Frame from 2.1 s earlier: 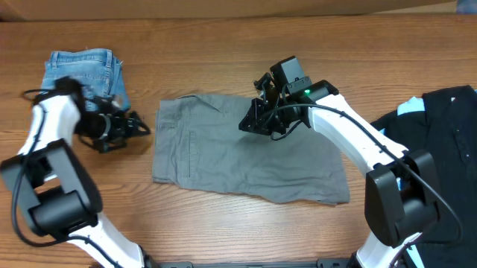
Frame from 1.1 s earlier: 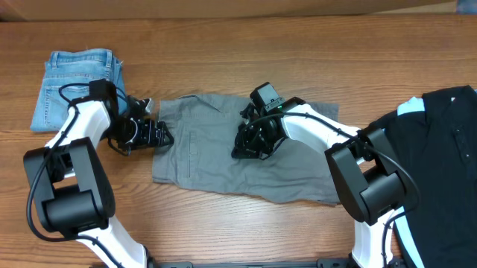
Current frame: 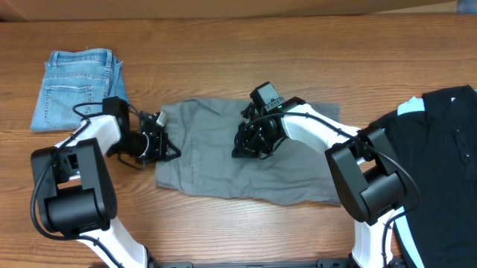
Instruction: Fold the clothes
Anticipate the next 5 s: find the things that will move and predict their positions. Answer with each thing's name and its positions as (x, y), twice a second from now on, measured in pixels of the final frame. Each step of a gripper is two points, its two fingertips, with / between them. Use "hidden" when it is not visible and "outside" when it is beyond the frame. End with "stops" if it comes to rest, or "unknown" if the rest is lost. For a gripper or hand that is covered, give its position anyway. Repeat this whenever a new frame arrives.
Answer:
grey shorts: (252, 151) (243, 150) (233, 149) (231, 153) (234, 159) stops
robot's left gripper: (176, 155)/(177, 155) (136, 122)/(137, 122) (187, 110)/(188, 110) (228, 134)/(229, 134) (236, 151)/(242, 151) (254, 159)/(268, 158) (252, 158)/(256, 158) (194, 121)/(199, 120) (189, 119)/(194, 118) (192, 119)/(198, 118) (192, 117)/(197, 116)
robot's right gripper: (234, 155)/(234, 155) (264, 125)/(264, 125) (320, 117)/(320, 117) (322, 118)/(323, 118) (323, 118)/(323, 118) (324, 118)/(324, 118) (314, 118)/(319, 120) (248, 138)/(260, 137) (263, 150)/(263, 150) (290, 146)/(297, 147) (243, 132)/(248, 131)

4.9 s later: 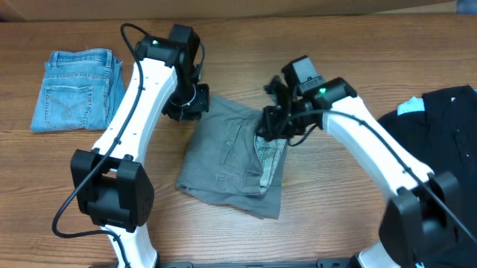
grey shorts: (234, 156) (234, 156) (234, 156) (234, 156) (234, 156) (234, 156) (237, 157) (240, 156) (244, 155) stops
robot's left gripper: (194, 117)/(198, 117) (193, 117)/(199, 117) (200, 125)/(215, 125) (204, 156)/(208, 156) (206, 163)/(210, 163) (211, 152)/(215, 151) (207, 124)/(223, 125) (204, 138)/(218, 139) (192, 128)/(210, 128) (194, 144)/(211, 145) (198, 185)/(208, 186)
robot's right gripper: (254, 133)/(259, 133) (263, 143)/(263, 143) (298, 141)/(302, 142) (256, 157)/(264, 158) (277, 206)/(278, 207) (263, 139)/(266, 140) (266, 135)/(268, 136) (290, 143)/(291, 143) (293, 149)/(294, 149) (268, 170)/(272, 171) (275, 199)/(276, 200)

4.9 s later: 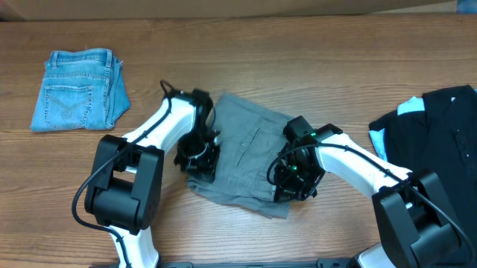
grey shorts: (244, 155) (244, 155) (244, 155) (244, 155) (244, 156) (244, 156) (247, 162) (247, 165) (213, 94) (149, 71) (98, 52)
robot's left gripper: (200, 178)/(212, 180) (193, 170)/(204, 170) (189, 128)/(216, 129) (184, 122)/(212, 121) (202, 128)/(227, 128) (221, 125)/(238, 125) (238, 134)/(244, 134) (236, 133)/(236, 133) (187, 69)/(187, 69) (113, 41)/(113, 41) (69, 36)/(69, 35)
robot's right gripper: (276, 201)/(277, 201) (282, 183)/(282, 183) (269, 166)/(270, 166) (265, 194)/(266, 195) (264, 194)/(265, 195) (263, 194)/(265, 195) (263, 194)/(264, 195) (269, 194)/(269, 194) (270, 184)/(270, 185) stops

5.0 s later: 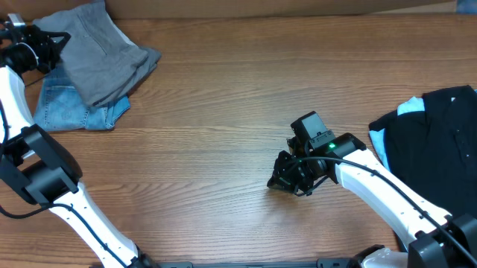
grey shorts: (98, 52) (83, 54) (95, 70) (95, 69) (94, 69) (94, 69) (94, 69) (94, 69) (93, 70) (92, 74) (92, 75)
robot's left gripper: (69, 36)/(69, 35) (55, 33)/(55, 33) (31, 69)/(46, 56) (38, 100)/(56, 88) (66, 114)/(82, 105) (74, 124)/(90, 115) (71, 122)/(87, 112) (65, 115)/(79, 108) (76, 114)/(77, 114) (67, 115)/(75, 109) (43, 105)/(59, 94)

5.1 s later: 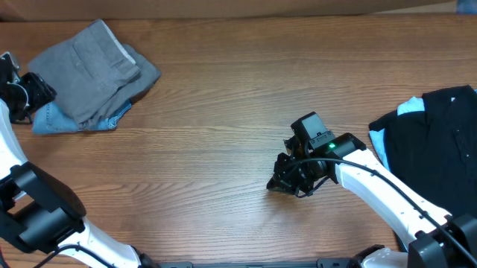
grey shorts: (92, 75) (92, 75) (92, 75) (92, 75) (92, 75) (84, 82) (84, 84) (84, 84) (84, 84) (84, 83) (87, 79)
robot's left gripper: (39, 102)/(55, 91) (47, 94)/(61, 81) (35, 94)/(47, 79) (54, 98)/(62, 87) (58, 89)/(58, 89) (40, 92)/(40, 92) (41, 114)/(43, 111) (55, 129)/(69, 114) (69, 140)/(84, 126) (90, 129)/(90, 128) (84, 105)/(84, 105)

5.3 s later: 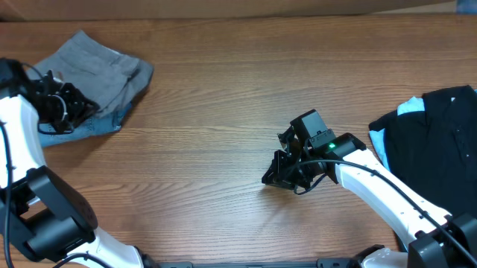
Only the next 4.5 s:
robot's left gripper: (96, 112)/(101, 105) (64, 116)/(77, 100) (34, 114)/(41, 98) (37, 108)/(44, 92) (56, 99)/(60, 92) (45, 84)/(45, 84) (33, 87)/(34, 85) (30, 104)/(39, 92) (63, 105)/(69, 99) (124, 92)/(167, 100)
robot's right gripper: (263, 181)/(265, 182) (263, 182)/(266, 183) (263, 182)/(266, 182) (262, 179)/(266, 180) (262, 180)/(266, 182) (263, 181)/(267, 183) (263, 181)/(267, 183) (263, 182)/(267, 183) (262, 174)/(267, 175) (273, 108)/(307, 107)

